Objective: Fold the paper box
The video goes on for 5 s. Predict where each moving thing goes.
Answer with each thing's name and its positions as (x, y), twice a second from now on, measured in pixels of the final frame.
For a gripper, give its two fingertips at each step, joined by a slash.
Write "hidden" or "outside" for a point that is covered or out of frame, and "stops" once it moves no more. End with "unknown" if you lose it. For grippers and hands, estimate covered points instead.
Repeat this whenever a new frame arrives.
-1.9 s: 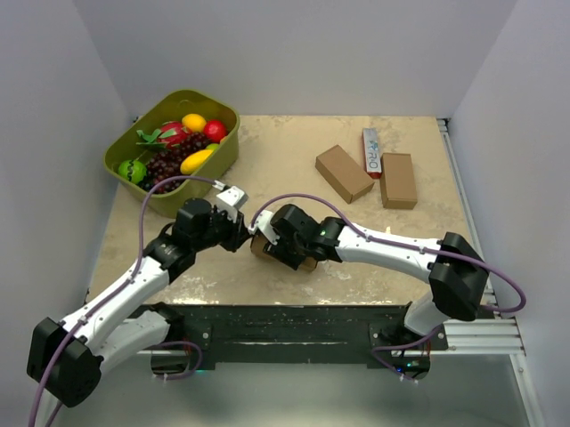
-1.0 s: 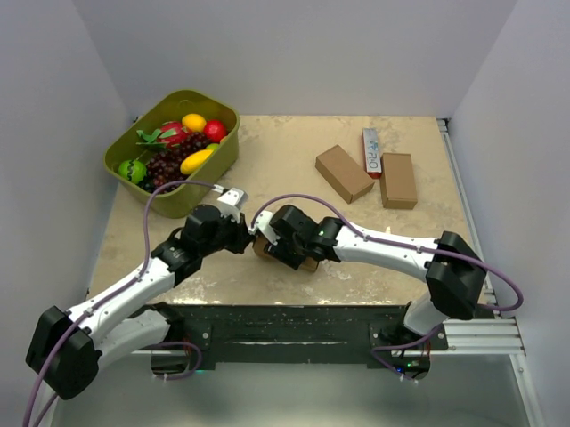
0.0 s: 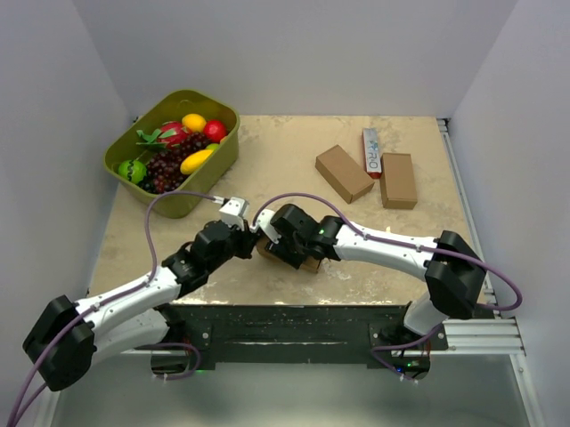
brown cardboard box: (289, 252) (291, 252) (292, 248) (293, 248) (296, 246) (296, 246) stops
robot's right gripper: (288, 258)/(295, 244) (284, 260)/(299, 238) (307, 249)/(332, 233) (327, 254)/(338, 249) (334, 248)/(334, 248) (330, 247)/(331, 247) (324, 247)/(332, 244) (331, 242)/(331, 242) (329, 241)/(330, 241) (328, 239)/(328, 239) (325, 234)/(325, 234)

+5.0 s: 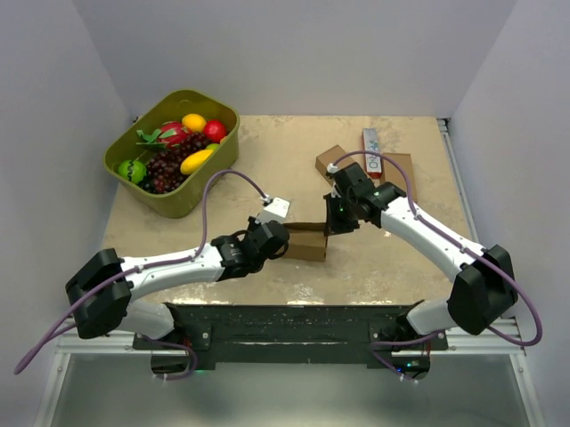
brown cardboard box: (297, 241) (299, 243) (301, 244) (304, 248) (310, 254) (308, 254) (308, 256) (310, 265) (310, 264) (307, 264) (305, 265)
robot's left gripper: (263, 235)/(263, 235) (265, 235)/(265, 235) (268, 236)/(268, 236) (273, 238)/(273, 238) (275, 238)/(275, 238) (275, 239)/(275, 239) (271, 239)/(281, 244) (271, 246)/(285, 255) (271, 243)/(291, 259) (269, 231)/(286, 241) (276, 229)/(288, 235)
robot's right gripper: (325, 234)/(325, 234) (329, 237)/(329, 237) (330, 241)/(331, 241) (317, 249)/(340, 243) (324, 232)/(338, 230) (329, 244)/(337, 243) (329, 247)/(337, 247) (331, 253)/(340, 253) (328, 244)/(343, 244) (318, 253)/(327, 252) (320, 258)/(327, 257)

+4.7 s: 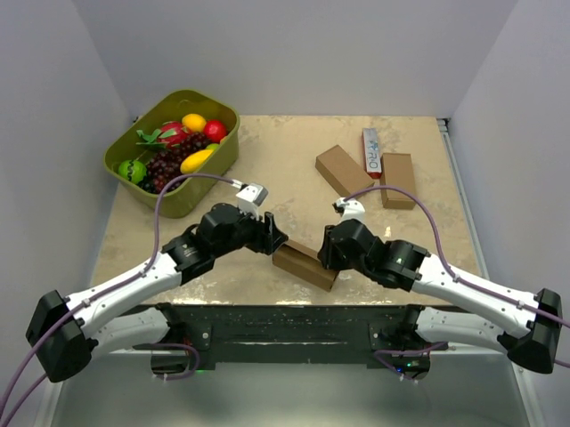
brown cardboard box: (305, 265) (305, 265) (305, 266) (304, 266) (304, 266) (305, 266) (305, 266) (305, 266) (305, 261) (305, 250) (305, 240)
robot's left gripper: (272, 229)/(287, 236) (276, 239)/(285, 242) (272, 252)/(278, 255) (271, 241)/(280, 245) (272, 242)/(279, 245) (274, 247)/(278, 249) (276, 247)/(279, 249) (275, 247)/(278, 249) (276, 247)/(278, 249) (275, 242)/(278, 243) (281, 215)/(284, 216)
robot's right gripper: (319, 255)/(326, 254) (321, 260)/(326, 259) (317, 266)/(320, 266) (318, 266)/(321, 266) (317, 266)/(320, 265) (307, 266)/(324, 264) (331, 270)/(349, 271) (334, 274)/(346, 275) (335, 276)/(339, 277) (332, 274)/(332, 274) (330, 251)/(331, 251)

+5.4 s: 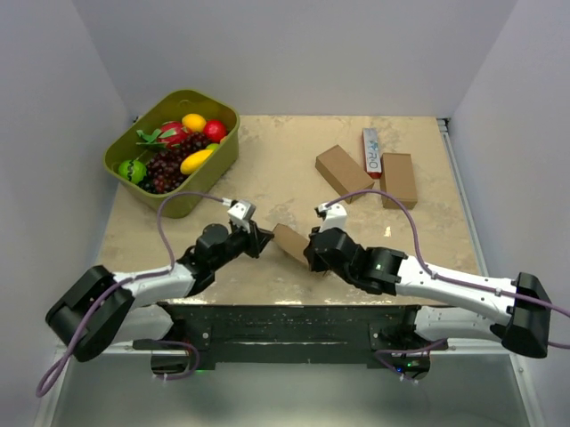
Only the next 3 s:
brown cardboard box: (299, 247) (294, 260) (299, 235) (304, 211) (317, 193) (323, 190) (324, 190)
robot's left gripper: (271, 233)/(273, 233) (242, 235)/(264, 243) (218, 206)/(246, 211) (202, 185)/(233, 190) (198, 187)/(229, 192) (188, 183)/(219, 187) (177, 178)/(210, 181)
robot's right gripper: (305, 251)/(306, 251) (279, 271)/(302, 257) (275, 281)/(294, 262) (289, 236)/(307, 223) (304, 206)/(326, 191) (314, 174)/(345, 162) (328, 176)/(360, 168)

